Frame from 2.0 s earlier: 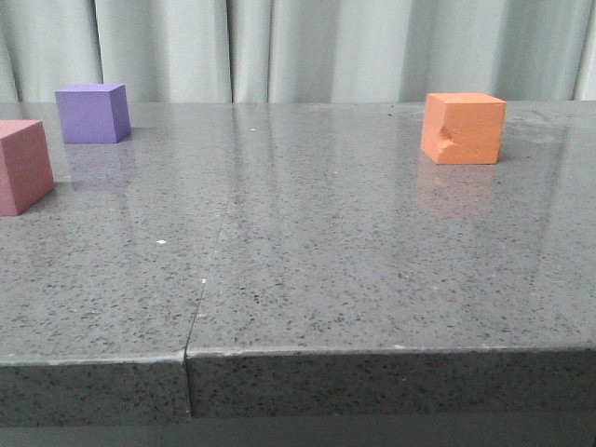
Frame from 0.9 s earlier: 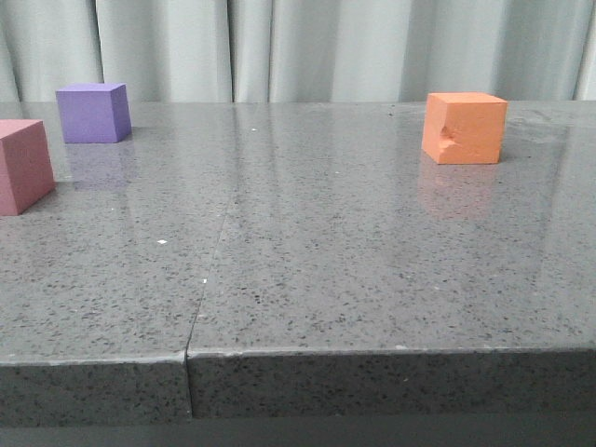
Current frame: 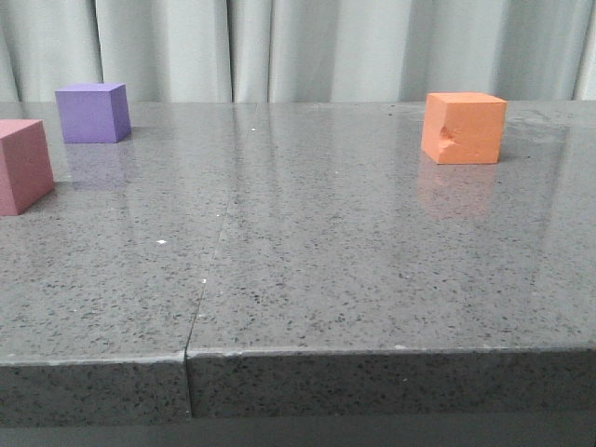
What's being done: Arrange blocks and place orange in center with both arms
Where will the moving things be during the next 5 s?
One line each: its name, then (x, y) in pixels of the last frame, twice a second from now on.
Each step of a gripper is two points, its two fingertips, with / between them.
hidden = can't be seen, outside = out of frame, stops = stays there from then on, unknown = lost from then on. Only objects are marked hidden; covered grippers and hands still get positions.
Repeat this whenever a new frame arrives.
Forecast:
orange foam block: (464, 128) (464, 128) (464, 128) (464, 128) (464, 128) (464, 128) (464, 128) (437, 121) (359, 103) (325, 105) (320, 120)
robot's right gripper: outside outside outside outside (445, 56)/(507, 69) (438, 114)/(497, 123) (442, 121)/(488, 128) (439, 113)/(486, 120) (349, 76)/(398, 88) (288, 120)/(339, 132) (283, 121)/(343, 136)

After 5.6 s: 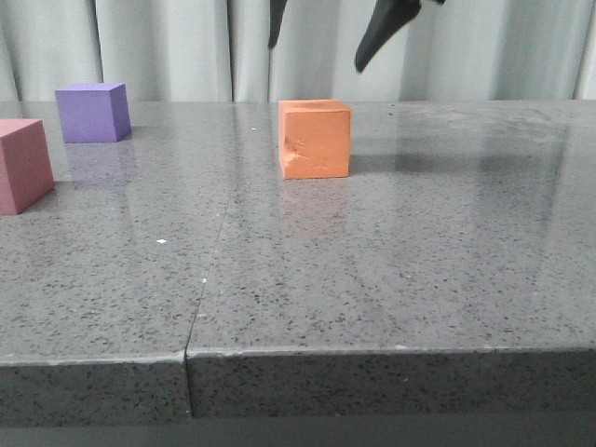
robot's right gripper: (286, 41)/(352, 62) outside outside outside outside outside outside outside outside outside outside

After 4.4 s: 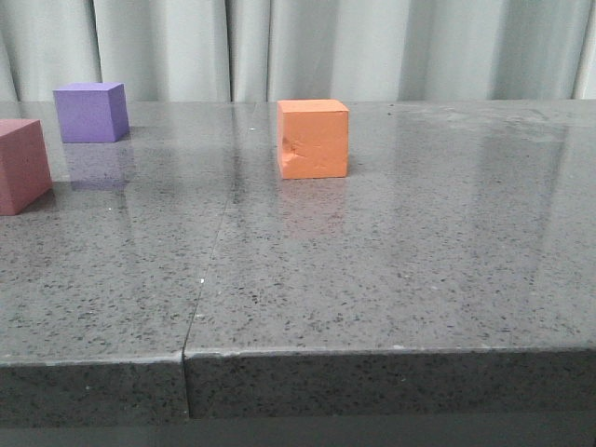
orange foam block: (314, 139) (314, 139) (314, 139) (314, 139) (316, 133) (253, 4) hidden (30, 13) (37, 63) (44, 105) (47, 122)
robot's left gripper: outside outside (285, 30)/(308, 48) (286, 73)/(307, 93) (293, 72)/(305, 84) outside outside outside outside/(17, 6) outside/(43, 66) outside/(57, 76)

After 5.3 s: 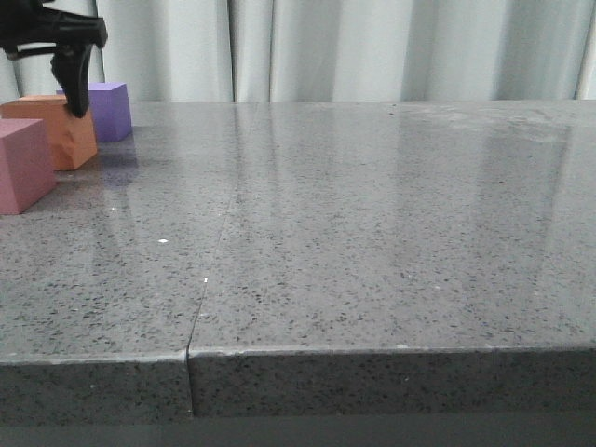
robot's left gripper: outside/(57, 68) outside outside outside outside outside outside outside outside stops

